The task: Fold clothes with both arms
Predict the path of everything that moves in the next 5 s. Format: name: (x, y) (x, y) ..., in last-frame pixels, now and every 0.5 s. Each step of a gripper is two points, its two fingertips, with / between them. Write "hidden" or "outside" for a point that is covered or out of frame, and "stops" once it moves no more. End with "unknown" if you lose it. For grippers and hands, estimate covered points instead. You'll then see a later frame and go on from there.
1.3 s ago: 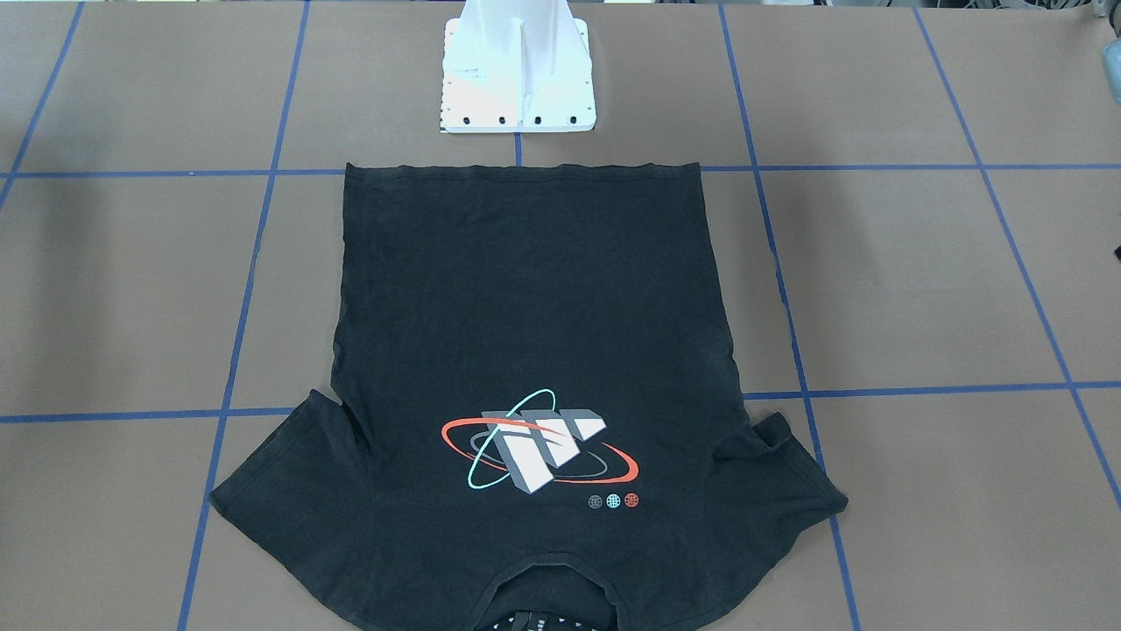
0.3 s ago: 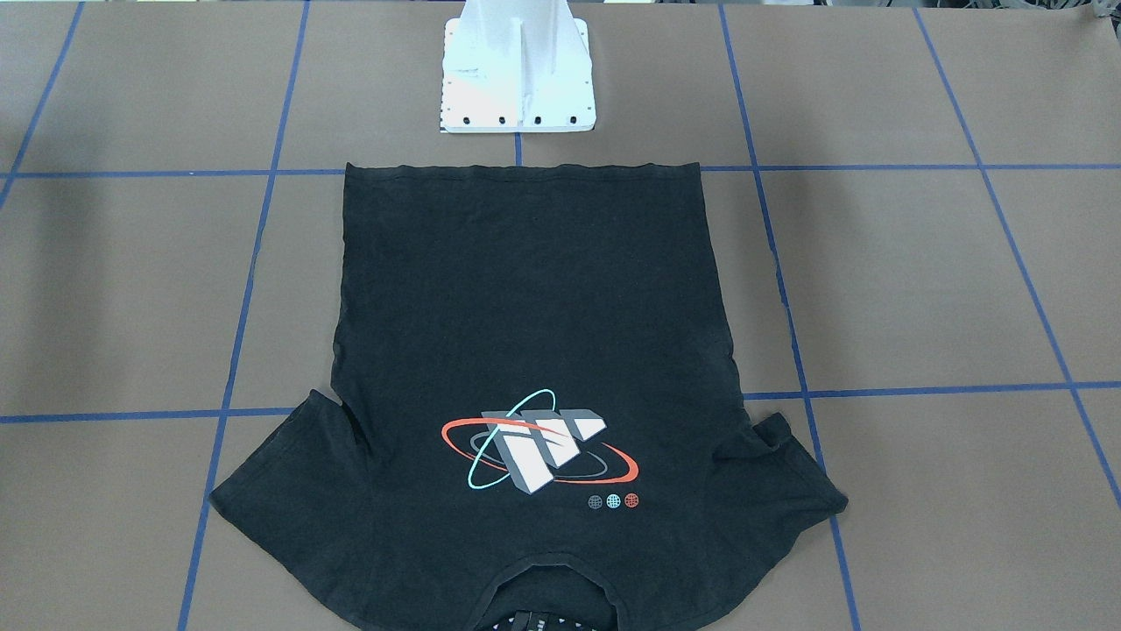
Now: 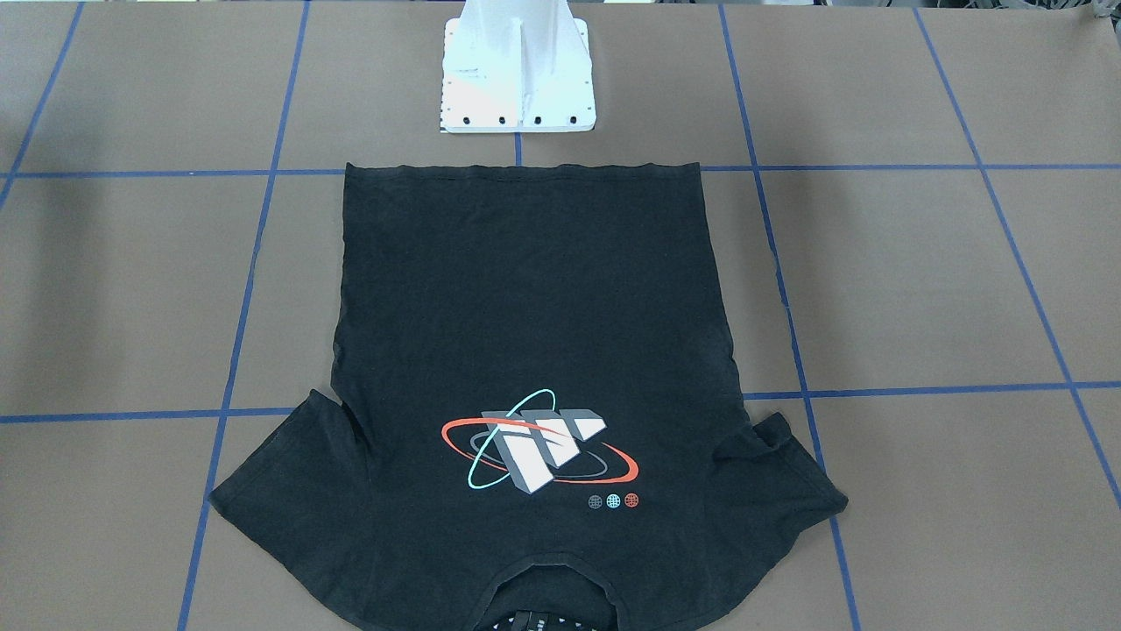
robot's left gripper: outside outside outside outside outside/(1115, 228) stops
robot's right gripper: outside outside outside (116, 433)/(42, 444) (221, 478)/(155, 479) (248, 494)/(187, 495) (247, 496)/(194, 497) (240, 496)/(200, 497) (226, 498)/(226, 498) (307, 496)/(306, 496) (396, 495)/(396, 495)

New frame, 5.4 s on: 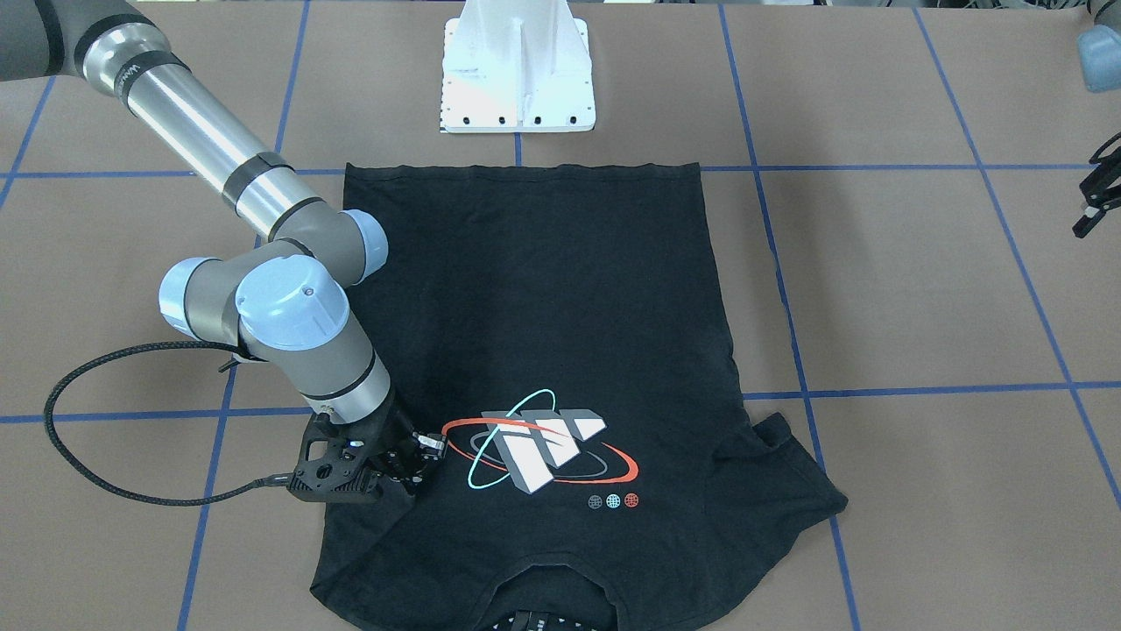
robot's left gripper: outside/(1079, 237) (1088, 324)/(1016, 292) (954, 404)/(891, 375) (911, 485)/(855, 462) (894, 503)/(858, 485) (871, 502)/(842, 489) (852, 516)/(828, 505) (850, 515)/(827, 505) (849, 513)/(830, 504) (831, 502)/(831, 502) (785, 491)/(784, 491)
robot's right gripper: (417, 489)/(416, 489) (439, 481)/(423, 481) (452, 439)/(394, 438) (409, 375)/(349, 379) (391, 359)/(332, 364) stops

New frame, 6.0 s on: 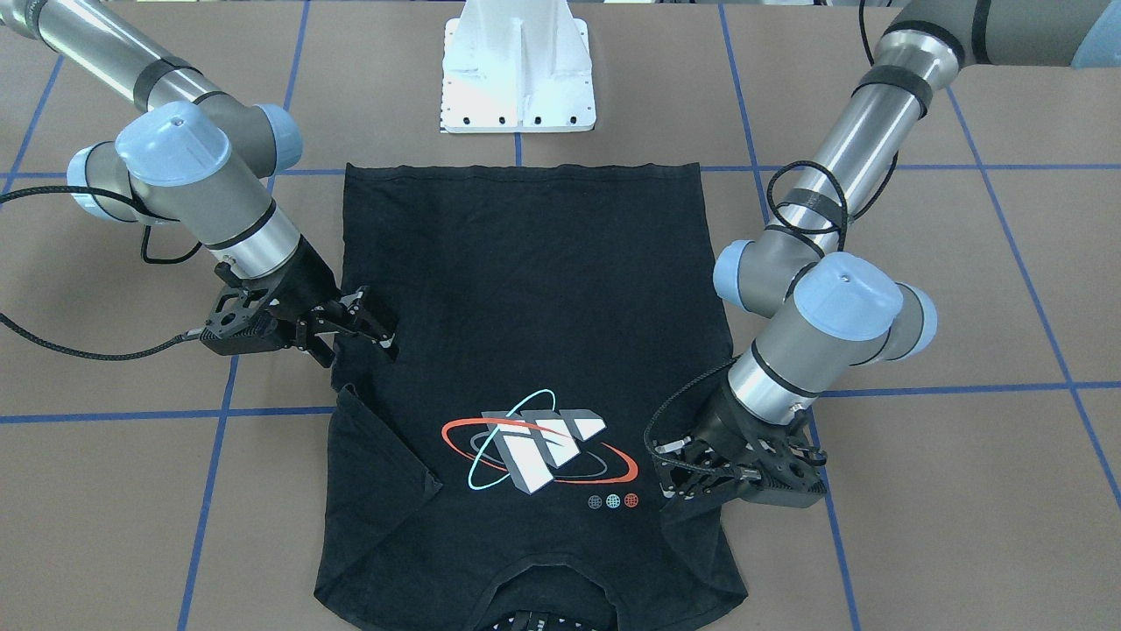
black printed T-shirt: (531, 403) (530, 403) (532, 405) (543, 410) (553, 415) (552, 414) (548, 412) stops
robot's left gripper: (663, 507)/(662, 507) (629, 501)/(629, 501) (674, 520)/(674, 520) (797, 555)/(797, 555) (878, 574)/(878, 574) (874, 571)/(874, 571) (749, 493)/(749, 493) (664, 481)/(663, 481) (654, 499)/(644, 498) (662, 490)/(619, 486) (685, 396)/(642, 382)
robot's right gripper: (393, 359)/(334, 364) (392, 359)/(333, 364) (392, 359)/(333, 364) (392, 359)/(333, 363) (393, 359)/(335, 363) (393, 359)/(335, 364) (389, 364)/(330, 368) (385, 368)/(327, 371) (383, 371)/(325, 373) (382, 371)/(327, 368) (387, 300)/(338, 279)

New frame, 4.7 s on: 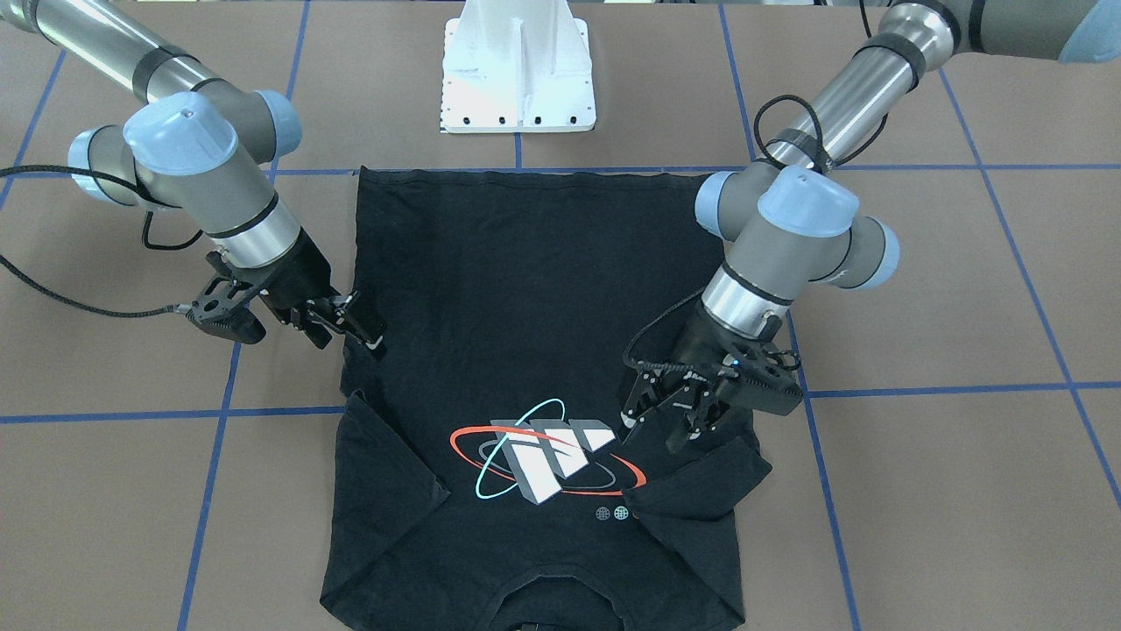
robot's left gripper: (667, 452)/(622, 443) (696, 364)/(654, 347) (701, 350)/(659, 334) (704, 349)/(662, 333) (706, 334)/(663, 316) (708, 332)/(665, 313) (714, 332)/(671, 314) (721, 335)/(678, 318) (726, 336)/(683, 319) (749, 285)/(710, 273) (751, 223)/(718, 221)
robot's right gripper: (381, 358)/(330, 346) (401, 257)/(358, 233) (394, 203)/(360, 180) (387, 181)/(355, 160) (391, 166)/(359, 147) (377, 174)/(346, 154) (380, 175)/(351, 157) (378, 176)/(355, 161) (367, 171)/(367, 171) (365, 159)/(365, 159) (353, 146)/(353, 146)

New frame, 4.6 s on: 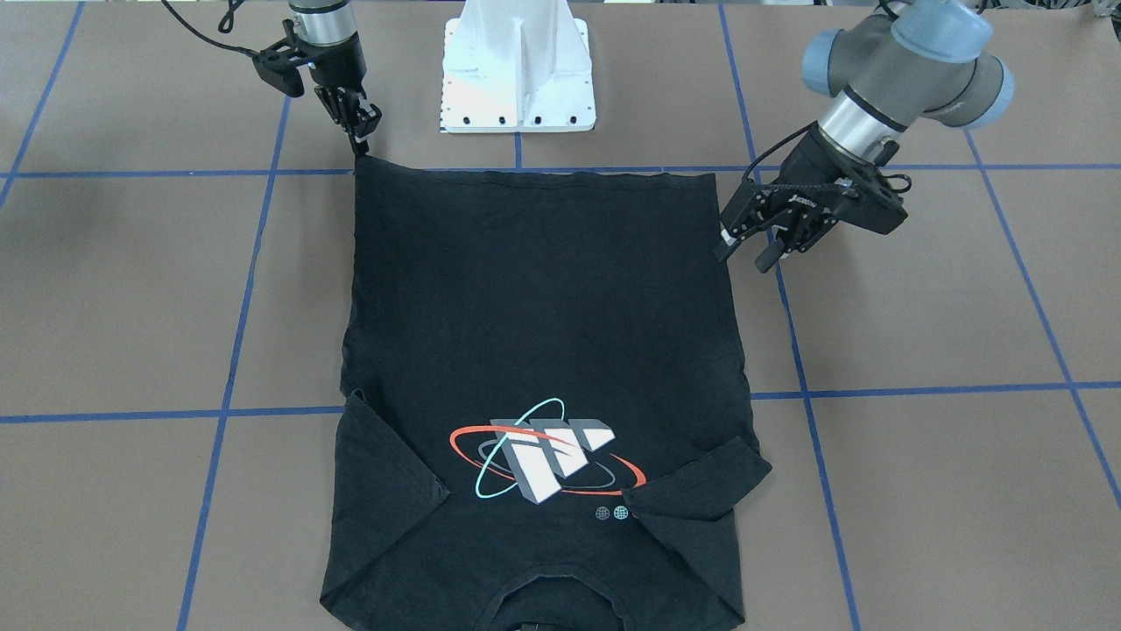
black printed T-shirt: (541, 407) (538, 405) (534, 402) (532, 401) (532, 401) (532, 401) (532, 401) (532, 400) (532, 397) (531, 384) (526, 352)
robot's left gripper: (755, 271)/(717, 260) (750, 216)/(718, 216) (734, 187)/(707, 191) (725, 172)/(702, 177) (714, 166)/(693, 172) (710, 167)/(690, 172) (708, 166)/(690, 171) (701, 169)/(695, 171) (696, 165)/(696, 165) (690, 122)/(690, 122) (674, 88)/(674, 88)
robot's right gripper: (363, 155)/(363, 155) (352, 146)/(352, 146) (351, 145)/(351, 145) (351, 146)/(351, 146) (351, 146)/(351, 146) (351, 146)/(350, 146) (351, 146)/(351, 146) (352, 146)/(351, 146) (353, 145)/(353, 145) (356, 125)/(356, 125) (351, 88)/(351, 88)

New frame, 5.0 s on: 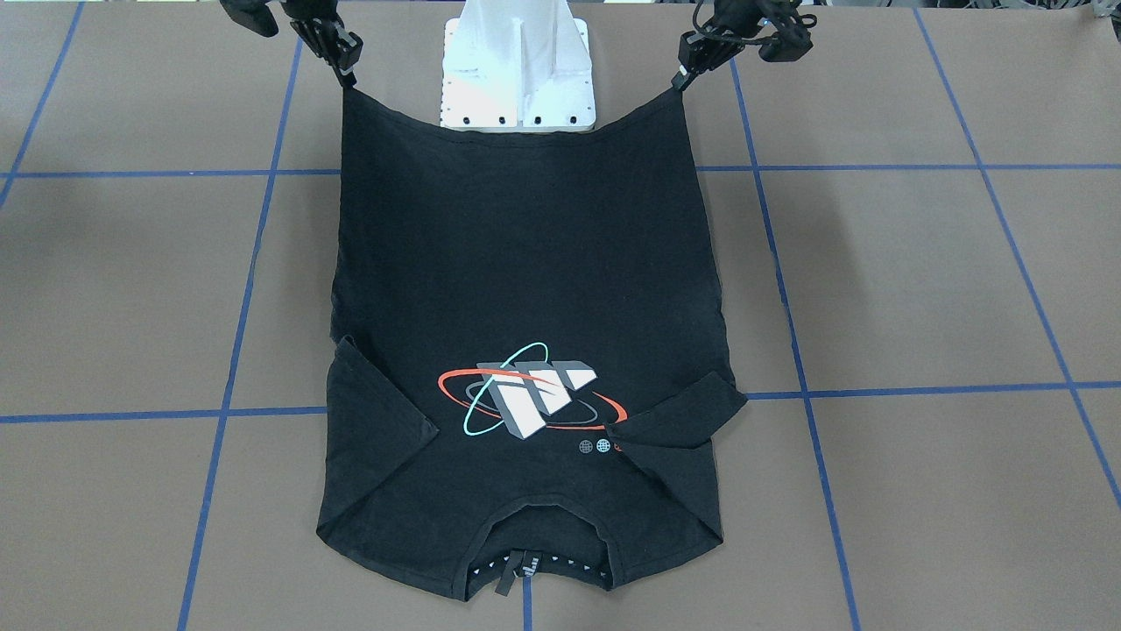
black printed T-shirt: (526, 352) (526, 346) (526, 352) (526, 383) (527, 414) (528, 430) (531, 435) (533, 439) stops
robot's left gripper: (674, 88)/(674, 88) (676, 76)/(676, 76) (722, 127)/(722, 127) (751, 227)/(751, 227) (771, 304)/(771, 304) (788, 377)/(787, 377) (796, 437)/(795, 437) (795, 472)/(795, 473) (795, 486)/(795, 486) (798, 495)/(791, 498) (795, 489)/(780, 494)
robot's right gripper: (351, 88)/(351, 87) (338, 84)/(337, 84) (324, 130)/(324, 130) (303, 186)/(303, 186) (270, 262)/(270, 262) (270, 331)/(270, 331) (280, 389)/(280, 389) (292, 424)/(292, 424) (293, 462)/(292, 461) (311, 486)/(300, 475) (339, 431)/(303, 397)

